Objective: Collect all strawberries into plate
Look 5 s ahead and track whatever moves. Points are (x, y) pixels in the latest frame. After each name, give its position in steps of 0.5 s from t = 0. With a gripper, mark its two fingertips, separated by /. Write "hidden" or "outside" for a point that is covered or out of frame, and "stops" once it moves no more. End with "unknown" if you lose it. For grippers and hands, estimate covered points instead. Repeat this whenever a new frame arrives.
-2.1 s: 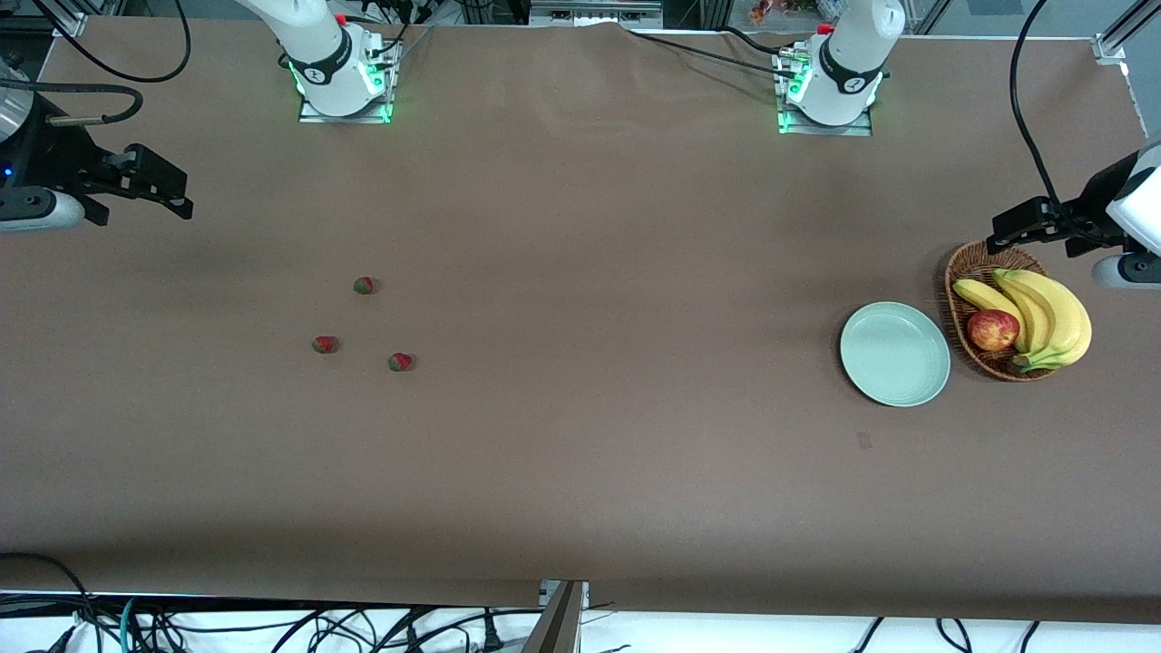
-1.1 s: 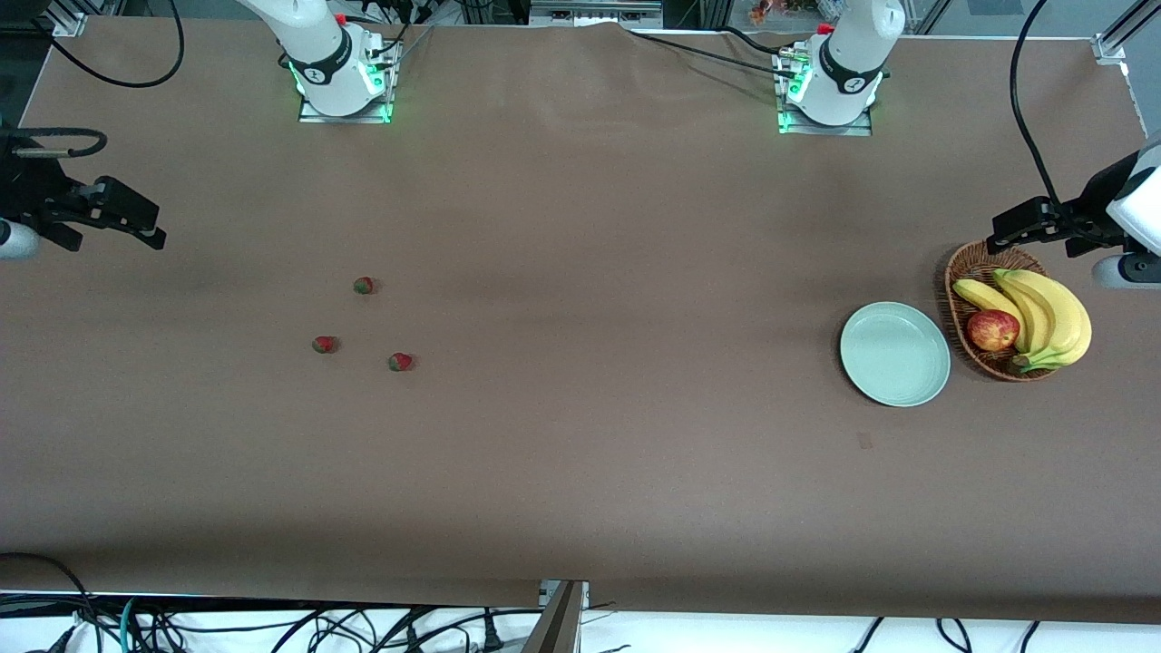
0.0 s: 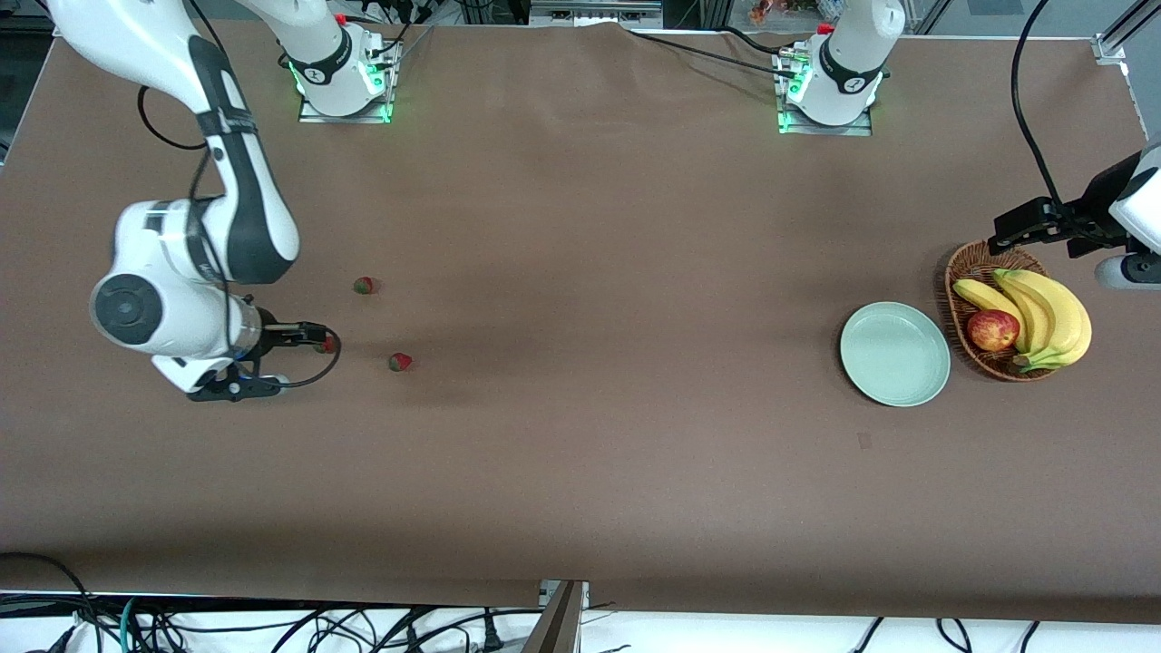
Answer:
red strawberry: (325, 345) (325, 345) hidden hidden hidden hidden (666, 375) (691, 402) (691, 403) (691, 403) hidden
robot's left gripper: (991, 248)/(1063, 249) (991, 248)/(1063, 249) (991, 248)/(1063, 250) (991, 249)/(1063, 250) (992, 249)/(1064, 250) (993, 249)/(1064, 250) (989, 257)/(1059, 257) (945, 286)/(1008, 288) (793, 362)/(848, 369) (693, 387)/(742, 392) (665, 390)/(712, 395)
robot's right gripper: (259, 343)/(314, 339) (290, 345)/(337, 342) (301, 350)/(340, 347) (315, 349)/(331, 348) (381, 360)/(398, 359) (536, 333)/(554, 334) (667, 313)/(687, 322) (619, 325)/(653, 341) (482, 334)/(533, 338) (394, 337)/(444, 332) (376, 343)/(425, 338)

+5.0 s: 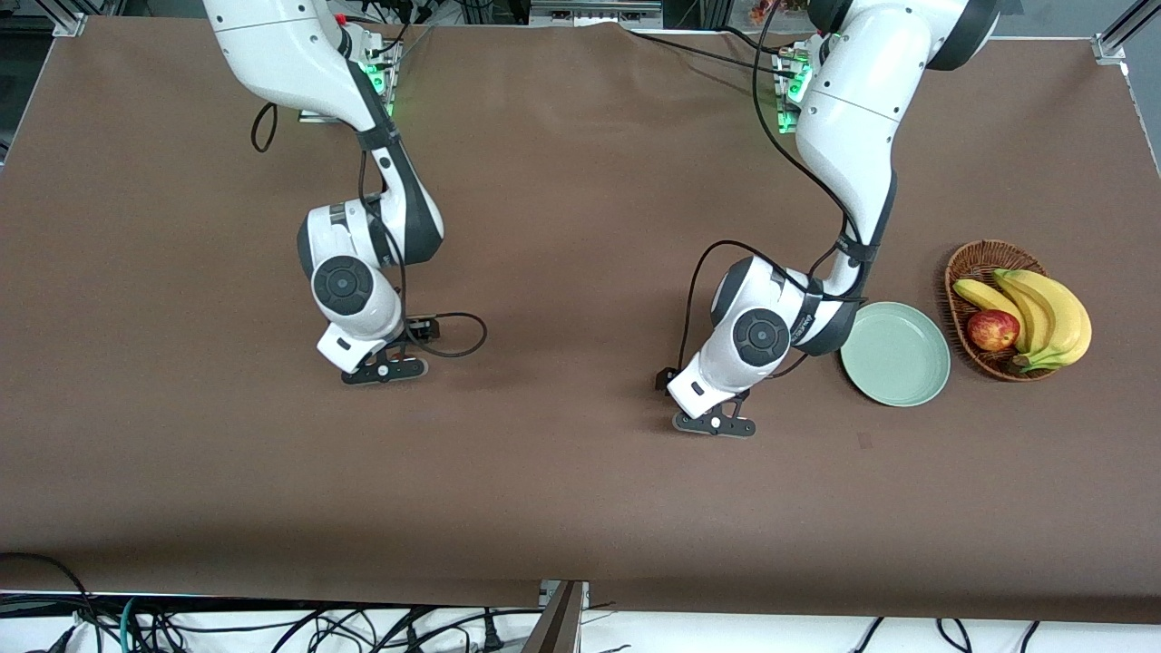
red strawberry: hidden (401, 363) (401, 363) (402, 366) (405, 372) (406, 377) (404, 379) (404, 379) hidden (608, 299) (662, 306)
robot's left gripper: (666, 390)/(712, 396) (678, 394)/(708, 399) (687, 398)/(701, 400) (768, 423)/(783, 426) (850, 380)/(863, 386) (886, 358)/(900, 364) (875, 351)/(910, 369) (851, 369)/(896, 386) (826, 375)/(874, 388) stops
robot's right gripper: (375, 344)/(423, 339) (370, 355)/(411, 351) (381, 354)/(410, 352) (389, 358)/(409, 356) (396, 357)/(417, 356) (391, 369)/(418, 367) (388, 378)/(410, 376) (392, 378)/(410, 377) (432, 365)/(449, 365) (549, 317)/(566, 319) (668, 285)/(686, 290)

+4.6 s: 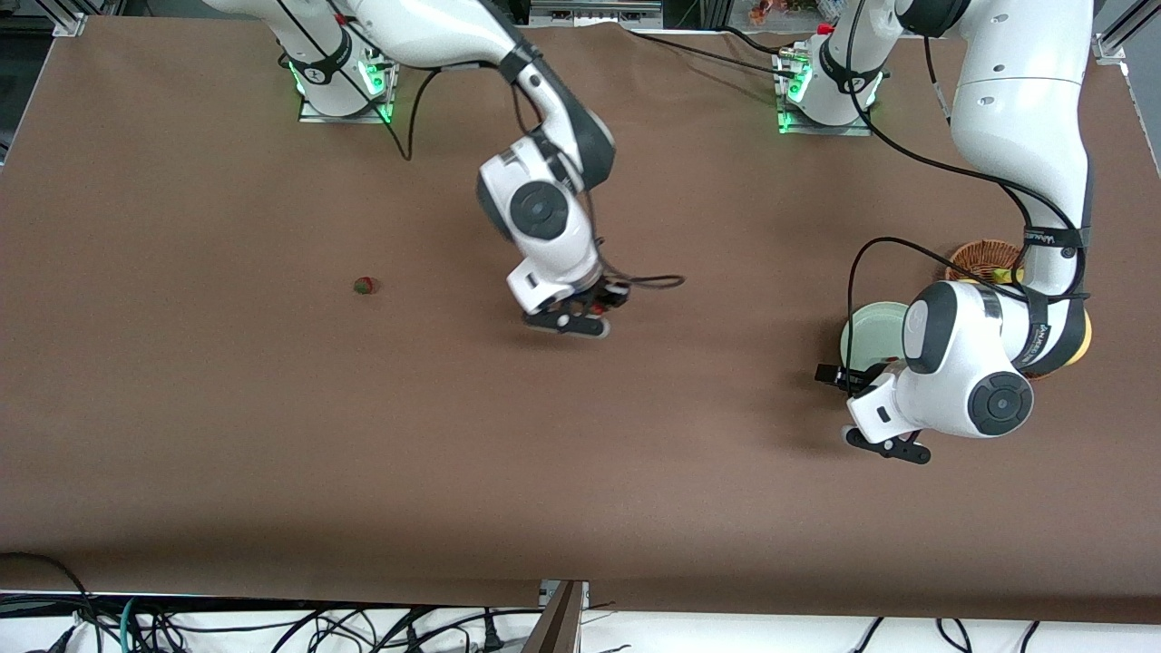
red strawberry: (608, 299) (682, 308) (744, 287) (768, 265) (777, 256) (778, 256) hidden hidden hidden hidden hidden
robot's left gripper: (820, 374)/(868, 387) (820, 374)/(868, 387) (813, 373)/(860, 386) (789, 361)/(836, 374) (791, 350)/(838, 362) (777, 309)/(822, 319) (762, 248)/(806, 258) (750, 244)/(793, 250) (746, 244)/(784, 250) (752, 249)/(777, 253) (763, 253)/(776, 255)
robot's right gripper: (586, 305)/(603, 307) (676, 283)/(701, 293) (649, 303)/(683, 321) (545, 318)/(589, 327) (424, 319)/(470, 318) (349, 307)/(393, 303) (325, 305)/(365, 300) (333, 293)/(372, 289) (345, 289)/(373, 286) (358, 287)/(381, 284) (375, 288)/(390, 286)

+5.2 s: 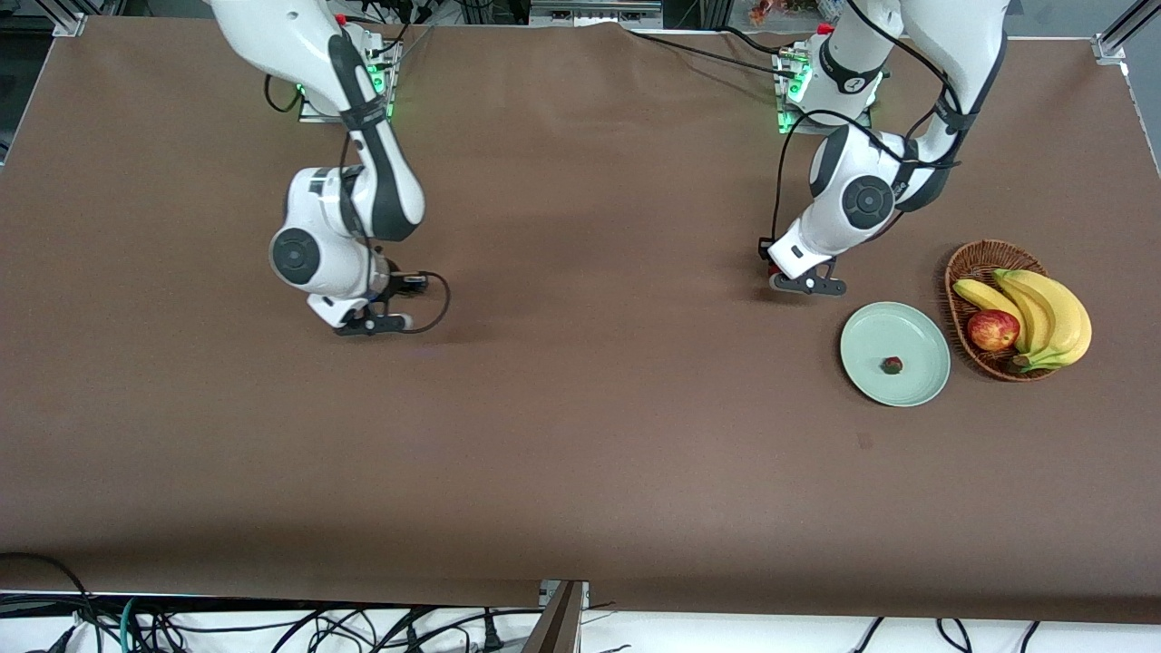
red strawberry: hidden (847, 308) (872, 331) (899, 356) (919, 370) stops
robot's left gripper: (767, 260)/(780, 261) (833, 296)/(847, 298) (888, 314)/(905, 318) (873, 321)/(918, 333) (807, 323)/(853, 329) (745, 339)/(793, 345) (687, 369)/(734, 381) (670, 376)/(715, 391) (668, 376)/(709, 391) (679, 382)/(697, 389) (686, 389)/(701, 395)
robot's right gripper: (404, 291)/(419, 289) (514, 302)/(530, 303) (615, 300)/(631, 305) (666, 307)/(694, 322) (636, 310)/(672, 331) (538, 327)/(586, 340) (440, 310)/(497, 313) (404, 274)/(464, 270) (380, 287)/(440, 278) (313, 313)/(374, 299) (293, 316)/(353, 304)

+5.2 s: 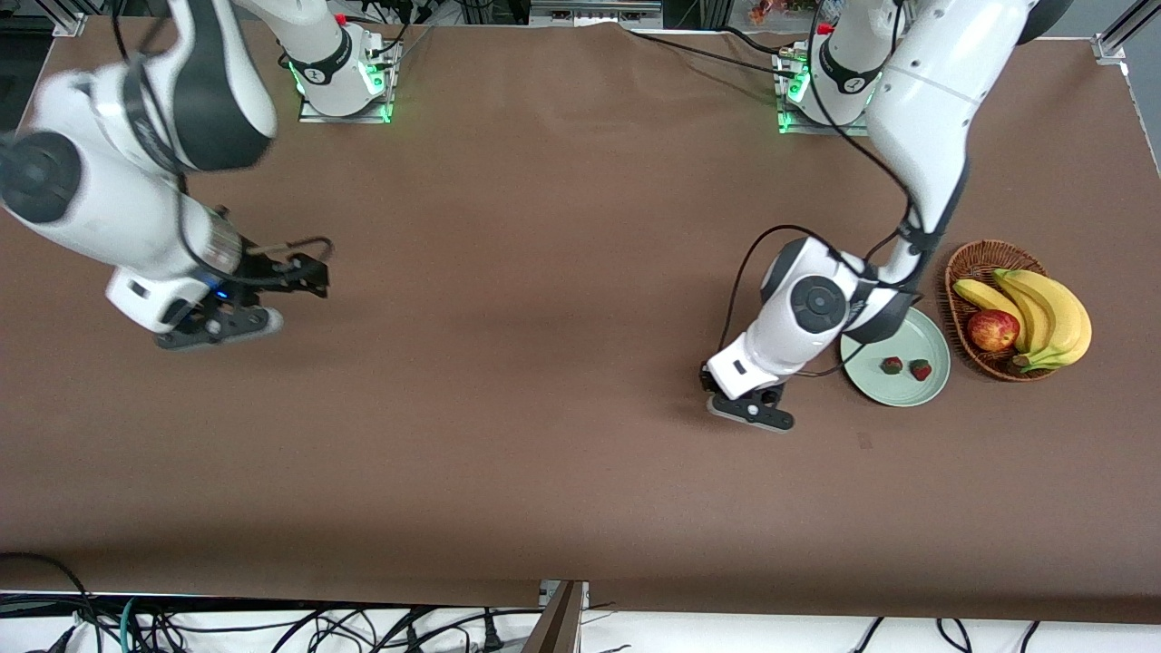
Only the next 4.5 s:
robot's left gripper: (714, 395)/(731, 400) (827, 357)/(845, 362) (868, 331)/(884, 335) (861, 330)/(897, 339) (896, 327)/(952, 336) (946, 277)/(1013, 277) (960, 234)/(1033, 231) (951, 233)/(1021, 231) (962, 247)/(1034, 244) (962, 253)/(1033, 250)
robot's right gripper: (257, 303)/(319, 290) (179, 240)/(249, 227) (167, 245)/(239, 231) (149, 254)/(225, 241) (141, 258)/(219, 245) (142, 264)/(219, 251) (137, 264)/(215, 252) (136, 267)/(212, 254) (140, 258)/(214, 246) (141, 257)/(215, 245)

